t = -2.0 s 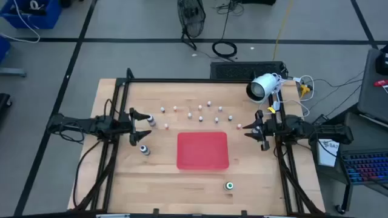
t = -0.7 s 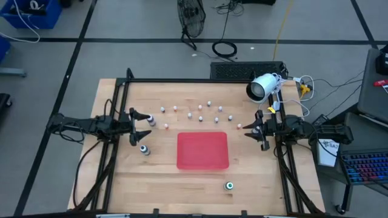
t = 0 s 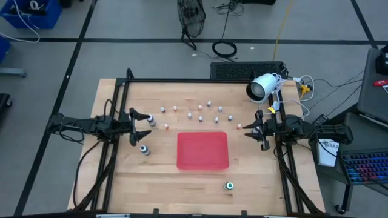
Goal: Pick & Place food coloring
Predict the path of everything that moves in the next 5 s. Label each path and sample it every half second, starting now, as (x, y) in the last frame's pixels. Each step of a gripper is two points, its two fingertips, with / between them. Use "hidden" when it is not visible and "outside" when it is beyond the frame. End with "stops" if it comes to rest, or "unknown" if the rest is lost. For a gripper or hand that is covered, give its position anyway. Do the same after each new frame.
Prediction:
robot's right gripper: (243, 135)/(242, 129) (243, 135)/(242, 129) (244, 132)/(243, 128) (241, 116)/(243, 112) (236, 124)/(238, 115) (236, 128)/(239, 119) (239, 129)/(243, 121) (237, 128)/(241, 120) (237, 127)/(239, 121) (237, 126)/(239, 123) (235, 122)/(235, 120)

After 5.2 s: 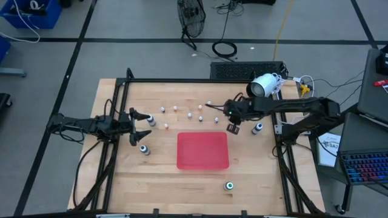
robot's right gripper: (230, 118)/(231, 116) (214, 129)/(215, 126) (207, 149)/(207, 146) (207, 149)/(207, 147) (210, 149)/(211, 146) (208, 149)/(209, 144) (220, 131)/(223, 124) (232, 115)/(237, 108) (230, 118)/(234, 111) (227, 120)/(231, 113) (227, 120)/(231, 114)

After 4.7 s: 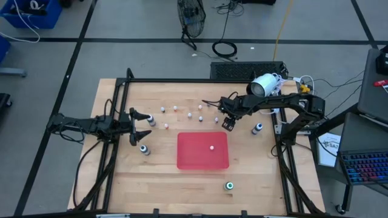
robot's right gripper: (227, 120)/(231, 113) (227, 122)/(231, 115) (227, 121)/(231, 115) (229, 120)/(230, 117) (227, 116)/(228, 115) (215, 129)/(215, 127) (215, 156)/(216, 154) (219, 156)/(220, 153) (216, 153)/(217, 148) (218, 126)/(221, 120) (215, 120)/(217, 112)

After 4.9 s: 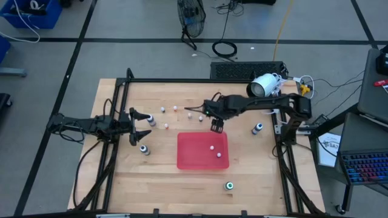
robot's right gripper: (215, 120)/(218, 112) (214, 121)/(217, 114) (215, 123)/(217, 115) (216, 121)/(218, 115) (216, 119)/(217, 117) (215, 117)/(215, 116) (206, 136)/(207, 134) (210, 153)/(210, 152) (213, 158)/(213, 157) (213, 163)/(213, 159) (210, 155)/(211, 150)

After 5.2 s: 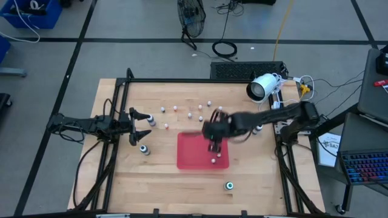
robot's right gripper: (209, 135)/(210, 130) (216, 103)/(220, 96) (218, 109)/(221, 102) (218, 110)/(222, 103) (220, 112)/(224, 106) (219, 112)/(222, 106) (219, 111)/(222, 106) (218, 109)/(219, 107) (214, 111)/(214, 109) (201, 137)/(201, 134) (203, 155)/(203, 153)

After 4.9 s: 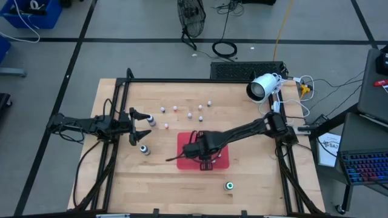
robot's right gripper: (203, 153)/(203, 151) (204, 156)/(204, 153) (203, 157)/(203, 151) (201, 119)/(203, 111) (205, 102)/(210, 95) (207, 107)/(211, 99) (208, 107)/(212, 100) (206, 108)/(211, 101) (207, 106)/(210, 102) (208, 104)/(209, 103) (201, 127)/(202, 125)

